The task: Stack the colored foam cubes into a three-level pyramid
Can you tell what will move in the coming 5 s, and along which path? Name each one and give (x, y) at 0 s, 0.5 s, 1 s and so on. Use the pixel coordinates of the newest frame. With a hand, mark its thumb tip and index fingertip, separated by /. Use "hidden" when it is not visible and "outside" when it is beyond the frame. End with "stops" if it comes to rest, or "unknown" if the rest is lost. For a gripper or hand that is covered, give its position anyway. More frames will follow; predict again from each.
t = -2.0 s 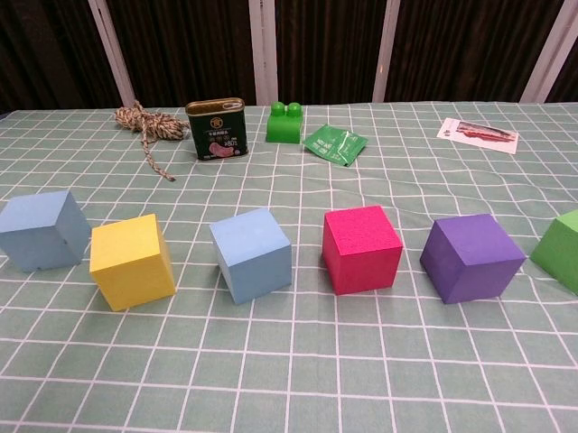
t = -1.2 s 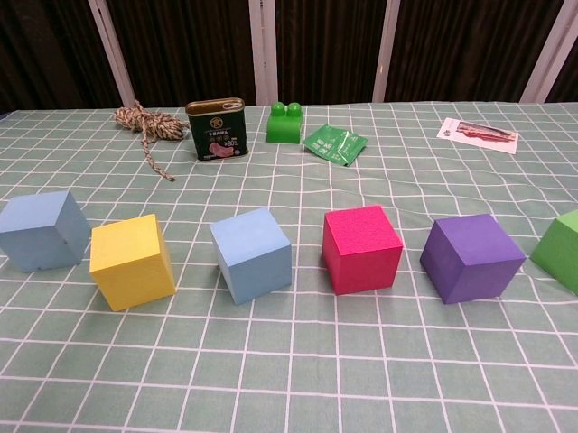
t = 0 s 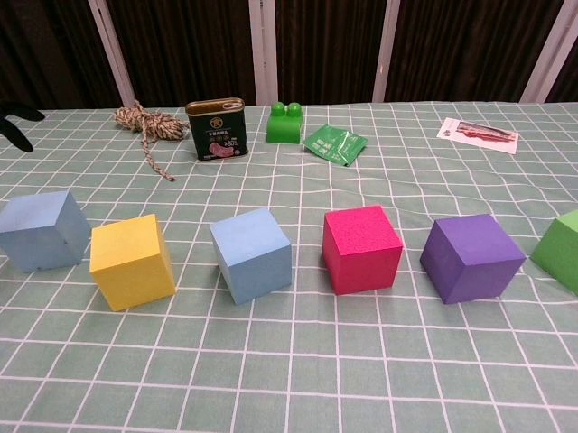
yellow foam cube: (132, 262) (132, 262) (132, 262) (145, 254) (173, 240) (207, 219) (229, 213) (222, 214) stops
light blue foam cube: (252, 254) (252, 254) (252, 254) (252, 254) (252, 254) (266, 253) (280, 253) stops
left robot hand: (0, 221)/(43, 117) (93, 272)/(147, 167) (119, 282)/(168, 181) (143, 270)/(186, 177) (173, 254)/(213, 168) (209, 232)/(247, 152) (237, 231)/(275, 159) (231, 223)/(270, 144) (188, 194)/(228, 107) (187, 208)/(243, 114) (224, 249)/(287, 155)

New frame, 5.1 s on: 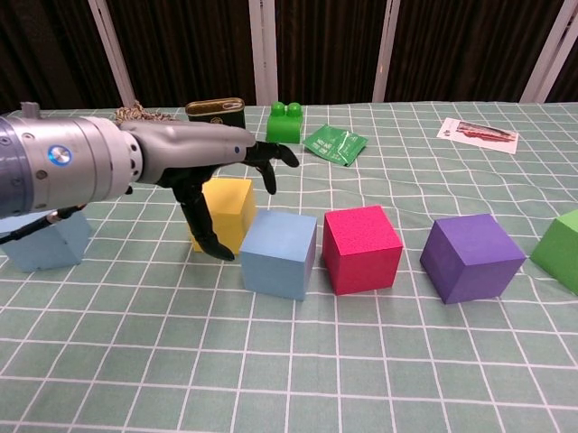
light blue foam cube: (279, 253) (279, 254) (282, 253) (293, 230) (286, 218) (282, 216) (279, 216) (277, 215) (277, 215) (274, 219) (274, 219)
left robot hand: (233, 258)/(297, 165) (262, 268)/(324, 179) (282, 265)/(337, 178) (295, 240)/(338, 158) (291, 227)/(326, 148) (286, 224)/(322, 146) (284, 226)/(318, 149) (278, 224)/(314, 146) (270, 235)/(311, 161) (266, 235)/(308, 160) (266, 230)/(304, 153)

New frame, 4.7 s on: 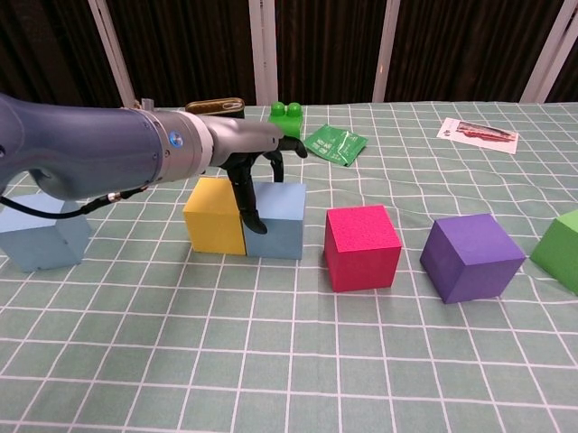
left robot hand: (266, 232)/(305, 156) (265, 229)/(303, 152) (261, 226)/(299, 149) (242, 201)/(285, 120) (165, 179)/(213, 97) (135, 192)/(180, 120) outside outside outside outside outside
right robot hand: outside outside outside outside outside outside outside outside (504, 148)/(456, 42) (371, 205)/(313, 103) (371, 235)/(321, 139)

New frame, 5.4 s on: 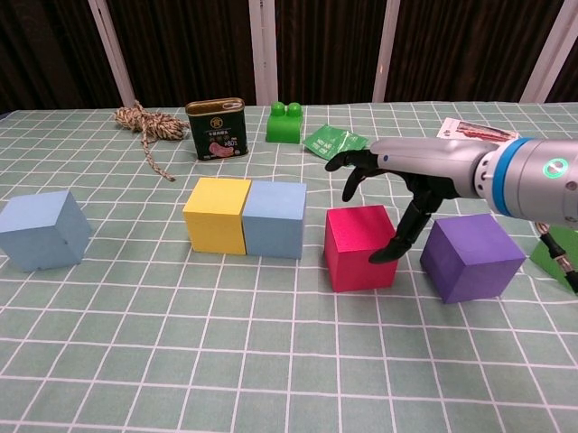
red foam cube: (361, 248) (361, 249) (362, 249) (368, 234) (369, 229) (365, 225) (358, 225) (348, 225) (342, 225) (337, 224) (336, 224)
right robot hand: (370, 260)/(327, 169) (372, 266)/(332, 177) (369, 263)/(335, 176) (373, 246)/(344, 163) (374, 239)/(350, 160) (368, 235)/(348, 159) (361, 235)/(342, 159) (350, 235)/(333, 159) (343, 235)/(327, 159) (339, 235)/(323, 158) (337, 236)/(322, 160)

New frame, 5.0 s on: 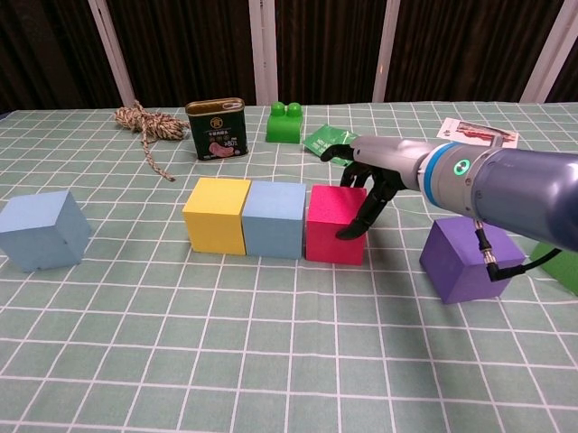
right robot hand: (337, 236)/(322, 160) (336, 238)/(320, 164) (333, 242)/(315, 168) (331, 246)/(312, 172) (330, 248)/(311, 174) (328, 249)/(310, 174) (327, 251)/(309, 176) (325, 247)/(306, 170) (343, 223)/(322, 142) (436, 187)/(411, 99) (551, 173)/(527, 78)

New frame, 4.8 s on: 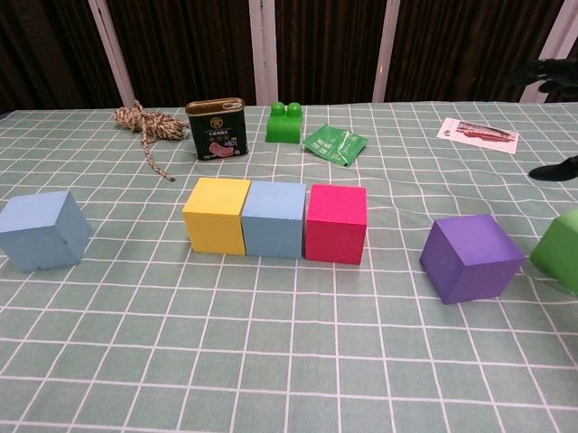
yellow foam cube: (219, 216) (219, 216) (219, 216) (219, 216) (219, 216) (219, 216) (219, 216) (224, 217) (232, 219) (238, 220) (239, 221)
light blue foam cube: (274, 219) (274, 219) (274, 219) (274, 219) (274, 219) (274, 219) (274, 219) (279, 221) (289, 222) (296, 223) (297, 223)
red foam cube: (336, 224) (336, 224) (336, 224) (336, 224) (336, 224) (336, 224) (336, 224) (338, 224) (347, 224) (354, 225) (355, 225)
left robot hand: outside outside (101, 160)/(153, 122) (126, 198)/(174, 171) (127, 210)/(172, 187) (132, 219)/(175, 196) (145, 227)/(187, 203) (151, 233)/(193, 209) (159, 238)/(201, 214) (165, 240)/(206, 217) (165, 241)/(207, 218)
right robot hand: (530, 174)/(504, 81) (561, 170)/(538, 74) (561, 163)/(540, 68) (564, 151)/(547, 57) (564, 146)/(550, 52) (561, 144)/(547, 51) (563, 140)/(550, 46) stops

